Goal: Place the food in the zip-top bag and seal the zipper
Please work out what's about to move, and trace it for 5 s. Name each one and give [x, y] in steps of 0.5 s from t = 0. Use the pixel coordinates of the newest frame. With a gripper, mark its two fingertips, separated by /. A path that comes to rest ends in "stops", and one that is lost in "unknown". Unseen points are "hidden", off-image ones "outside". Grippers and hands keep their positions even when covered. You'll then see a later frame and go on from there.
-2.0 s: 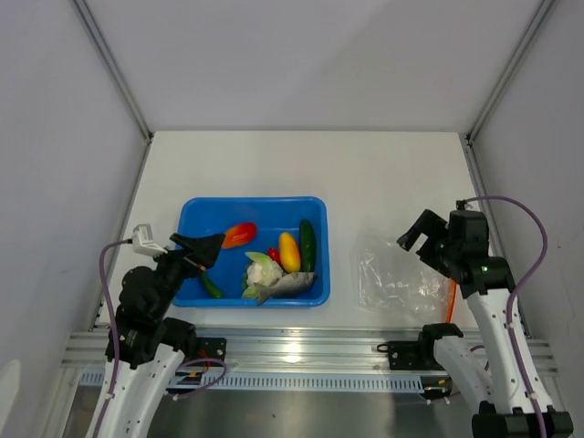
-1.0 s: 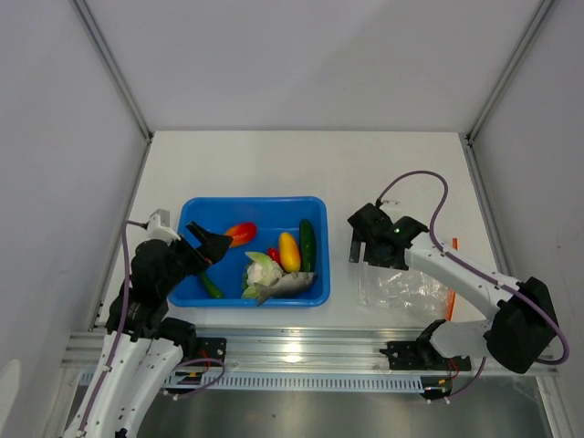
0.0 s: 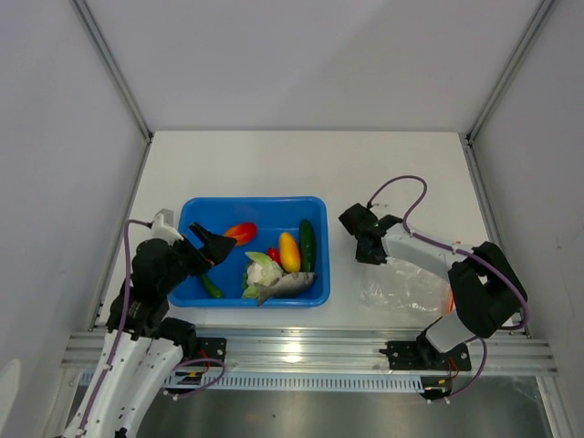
clear zip-top bag with orange zipper: [407, 276] [388, 255] [362, 213] [346, 186] [343, 181] [344, 186] [331, 201] [300, 207] [301, 224] [298, 222] [295, 220]
robot's left gripper: [215, 251]/[235, 240] [240, 245]/[252, 244] [271, 247]/[284, 257] [283, 231]/[306, 248] [299, 218]/[327, 236] [314, 213]/[335, 226] [313, 218]/[313, 218] [289, 205]/[289, 205] [288, 221]/[288, 221] [282, 213]/[282, 213] [279, 213]/[279, 213]
robot's right gripper: [371, 259]/[372, 260] [369, 227]/[369, 227] [364, 189]/[364, 189] [360, 161]/[360, 161] [357, 163]/[357, 163] [353, 174]/[353, 174] [351, 180]/[353, 184] [329, 226]/[353, 224] [336, 231]/[367, 217] [304, 285]/[328, 254] [295, 283]/[315, 257]

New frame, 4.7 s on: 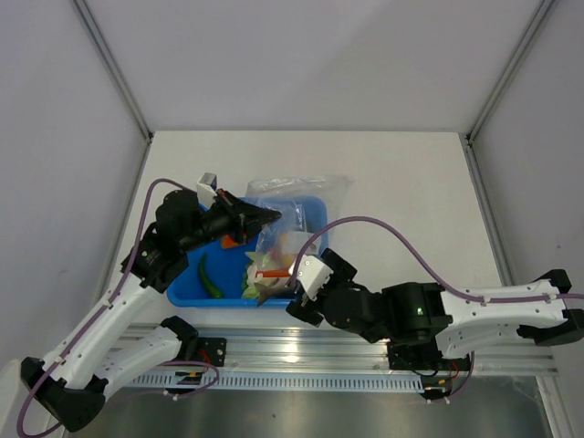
clear zip-top bag with orange zipper: [296, 222] [294, 219] [289, 219] [298, 220] [334, 221] [358, 235] [354, 251] [346, 256] [341, 258] [345, 258] [351, 259]
robot's left gripper: [280, 213]/[280, 213] [277, 214]/[277, 214] [276, 221]/[276, 220] [258, 224]/[269, 212] [282, 230]/[298, 239] [323, 244]/[342, 259] [328, 241]/[348, 249] [334, 241]/[334, 241] [335, 242]/[335, 242] [333, 241]/[333, 241] [325, 253]/[325, 253]
robot's right gripper: [298, 293]/[319, 261] [288, 274]/[306, 253] [299, 252]/[299, 252] [315, 237]/[315, 237] [351, 221]/[351, 221] [370, 231]/[370, 231] [356, 239]/[356, 239] [348, 251]/[363, 249] [337, 252]/[372, 247] [352, 250]/[353, 250] [359, 249]/[359, 249]

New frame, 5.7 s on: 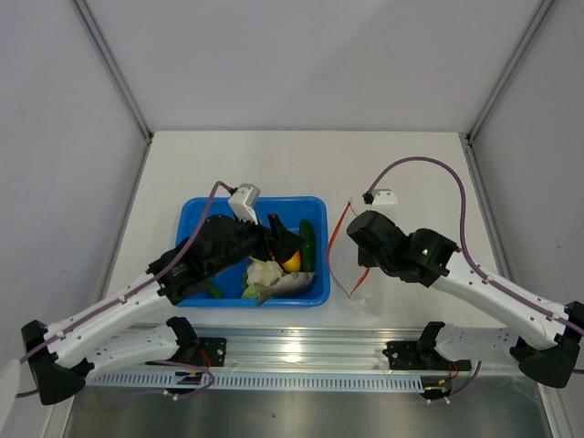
clear zip-top bag with orange zipper: [360, 261] [363, 264] [365, 266] [368, 268] [372, 270] [374, 271] [374, 271] [372, 271] [371, 270] [370, 269] [364, 262]
white cauliflower with green leaves: [262, 275] [262, 275] [262, 275] [262, 275] [260, 274] [253, 257] [264, 244] [299, 245] [324, 253] [330, 260] [331, 261]
grey fish: [286, 286] [286, 286] [286, 286] [286, 286] [285, 286] [280, 287] [275, 287] stops
robot's left gripper: [279, 233]/[303, 238] [241, 242]/[269, 239] [234, 263]/[263, 254] [244, 274]/[273, 265] [252, 276]/[269, 270] [247, 256]/[253, 254] [247, 237]/[255, 235] [290, 240]/[297, 239] [317, 248]/[325, 246] [323, 254]/[332, 252] [323, 256]/[333, 252]
robot's right gripper: [365, 249]/[365, 249] [366, 250]/[366, 250] [367, 249]/[367, 249] [368, 253]/[368, 253] [367, 255]/[367, 255] [367, 255]/[367, 255] [367, 255]/[367, 255] [364, 254]/[364, 254] [360, 254]/[360, 254] [359, 253]/[359, 253] [353, 250]/[353, 250]

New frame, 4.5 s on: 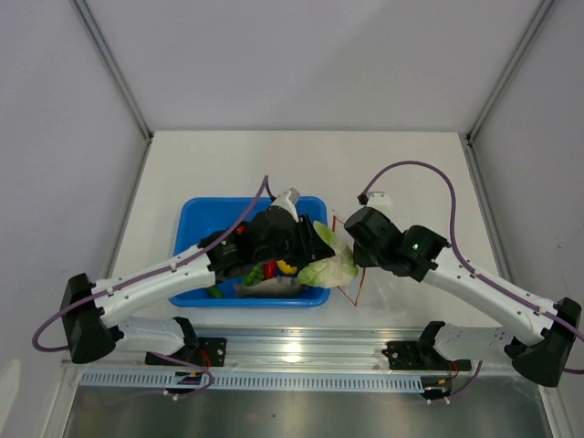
clear zip-top bag with orange zipper: [370, 269] [364, 262] [362, 261] [362, 261] [362, 261] [362, 261] [361, 261] [360, 260] [356, 261] [354, 264] [354, 266]
white cauliflower with green leaves: [330, 260] [331, 261] [329, 262] [329, 263] [331, 261] [333, 260] [335, 263] [336, 267] [337, 274] [340, 280] [342, 281]
robot's left gripper: [323, 255]/[332, 252] [323, 256]/[333, 252] [319, 257]/[328, 252] [320, 257]/[330, 253] [323, 255]/[333, 252] [328, 256]/[339, 255] [330, 258]/[341, 256] [326, 260]/[337, 255] [308, 266]/[342, 257] [294, 258]/[327, 250] [294, 269]/[312, 266]

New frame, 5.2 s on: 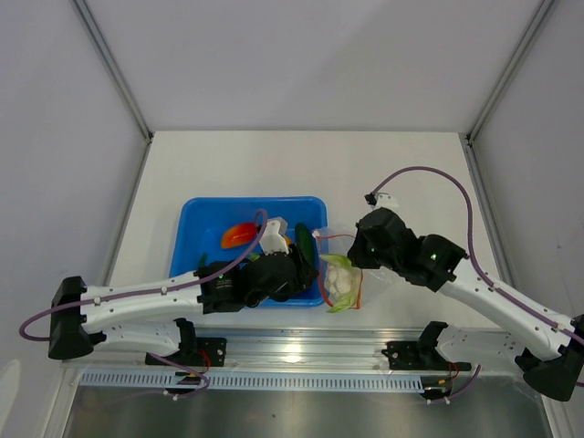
clear zip-top bag with orange zipper: [354, 266] [357, 264] [361, 263] [365, 260] [367, 257] [368, 257] [366, 258] [363, 261] [357, 260] [353, 259] [350, 258]
white cauliflower with green leaves: [342, 281] [345, 281] [349, 280] [354, 277] [358, 274] [361, 275] [362, 277] stops
robot's left gripper: [303, 273]/[317, 271] [316, 277]/[325, 277] [320, 279]/[326, 278] [329, 278]/[335, 279] [336, 283]/[340, 284] [343, 283]/[343, 283] [362, 242]/[362, 242] [341, 259]/[341, 259] [333, 250]/[333, 250] [294, 233]/[320, 237] [245, 232]/[273, 222]
robot's right gripper: [349, 253]/[349, 253] [349, 252]/[349, 252] [351, 253]/[351, 253] [361, 248]/[361, 248] [366, 243]/[366, 243] [368, 244]/[368, 244] [375, 250]/[375, 250] [378, 253]/[378, 253] [362, 248]/[362, 248] [357, 245]/[357, 245] [348, 242]/[348, 242]

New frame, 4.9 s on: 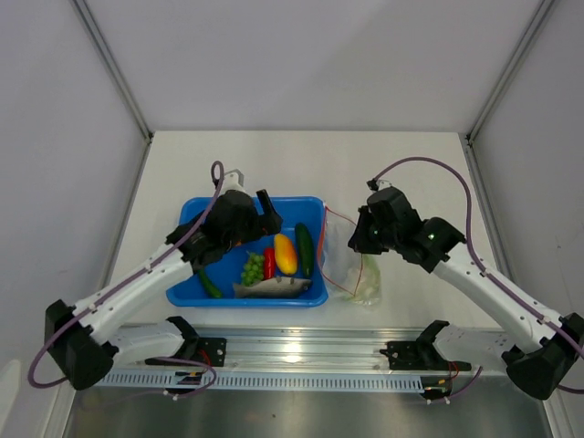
yellow mango: [286, 255] [286, 255] [286, 255] [286, 257] [287, 259] [287, 259] [287, 259] [287, 259] [288, 259] [287, 245] [285, 226]
robot's left gripper: [251, 228]/[280, 220] [249, 229]/[274, 219] [259, 236]/[272, 230] [264, 243]/[272, 240] [263, 247]/[268, 244] [265, 246]/[267, 245] [246, 250]/[273, 236] [265, 251]/[292, 237] [274, 262]/[298, 247] [278, 265]/[293, 254] [266, 233]/[283, 222]

